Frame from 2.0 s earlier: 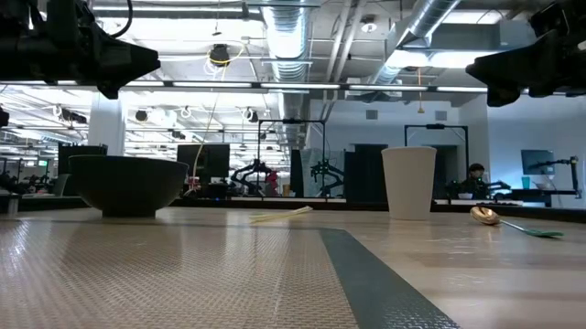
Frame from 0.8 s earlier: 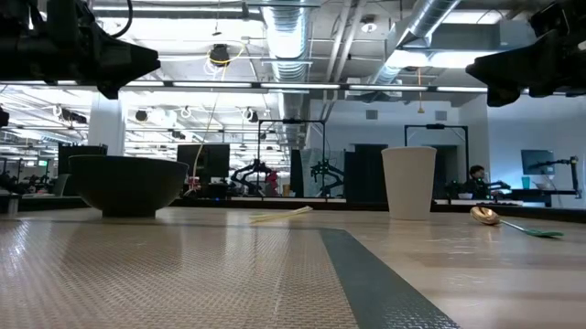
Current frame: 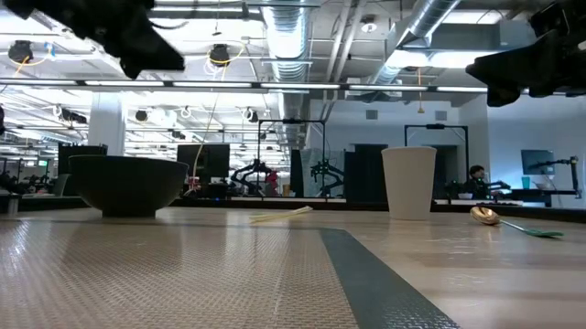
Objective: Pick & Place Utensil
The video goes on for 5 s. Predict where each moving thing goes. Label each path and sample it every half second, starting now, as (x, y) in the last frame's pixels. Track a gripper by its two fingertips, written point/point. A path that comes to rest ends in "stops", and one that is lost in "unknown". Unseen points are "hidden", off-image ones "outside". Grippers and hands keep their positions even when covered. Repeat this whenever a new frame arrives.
dark bowl: (128, 185) (128, 185) (128, 185) (141, 145) (78, 113) (32, 135) (5, 114) (27, 114) (24, 127) (20, 139) (17, 146)
robot's left gripper: (183, 70)/(182, 63) (154, 118)/(151, 111) (117, 164)/(114, 160) (127, 155)/(126, 154) (14, 5)/(12, 3) outside outside outside outside outside outside
robot's right gripper: (472, 66)/(466, 70) (472, 66)/(466, 70) (472, 66)/(466, 70) (472, 66)/(466, 70) (472, 66)/(466, 70) (472, 65)/(466, 69) (472, 65)/(466, 70) (472, 65)/(466, 69) (473, 64)/(466, 70) (473, 63)/(466, 70) (470, 40)/(463, 48)

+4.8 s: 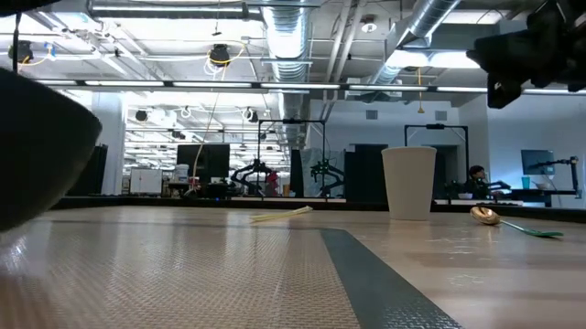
robot's left gripper: outside outside outside outside (195, 18)/(187, 3) (200, 15)/outside (204, 13)/outside (207, 5)/outside outside stops
robot's right gripper: (473, 45)/(466, 53) (464, 31)/(458, 39) outside outside outside outside outside outside outside outside outside

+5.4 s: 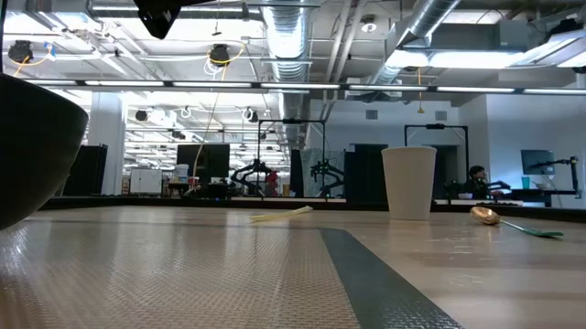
dark bowl: (14, 146) (14, 146) (14, 146) (14, 146) (21, 150) (30, 155) (38, 160) (38, 160) (31, 160) (22, 154) (37, 159)
robot's right gripper: outside outside (395, 82)/(395, 83) outside outside outside outside outside outside outside outside

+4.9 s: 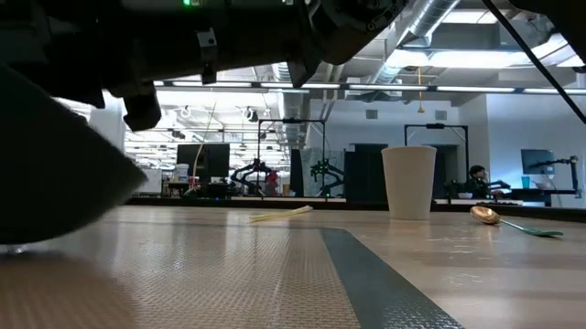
dark bowl: (35, 163) (43, 149) (34, 147) (23, 146) stops
gold spoon with green handle: (513, 224) (513, 224) (513, 224) (513, 224) (513, 224) (513, 224) (513, 224) (513, 224) (513, 224) (504, 208) (472, 133)
robot's left gripper: outside outside outside outside outside outside outside outside (93, 0)/outside stops
robot's right gripper: outside outside outside outside outside outside (348, 24)/(350, 29) (483, 182)/(492, 184) (497, 223)/(506, 223) (497, 224)/(498, 224) (374, 58)/(375, 58)

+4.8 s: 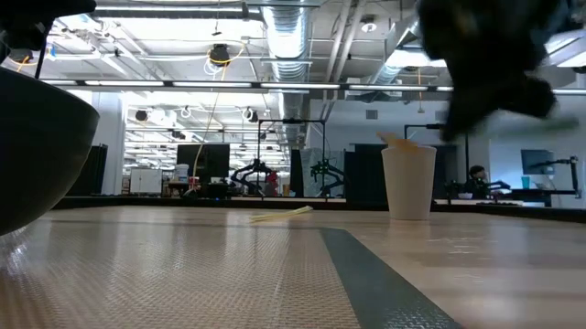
dark bowl: (20, 146) (20, 146) (20, 146) (20, 146) (20, 146) (20, 146) (18, 138) (16, 132) (18, 137) (20, 143) (21, 146)
gold spoon with green handle: (472, 133) hidden hidden (78, 73) (78, 77) (78, 81) (78, 73) (73, 67) (57, 72) (41, 77) (32, 80)
robot's left gripper: (92, 1)/outside (91, 0)/outside (91, 0)/outside outside outside outside outside outside outside outside outside
robot's right gripper: (442, 143)/(443, 143) outside (58, 72)/(59, 73) (13, 71)/(13, 72) (7, 67)/(8, 68) (12, 69)/(12, 70) (9, 61)/(10, 62) (15, 66)/(16, 67) (13, 60)/(33, 92) outside/(19, 77) outside

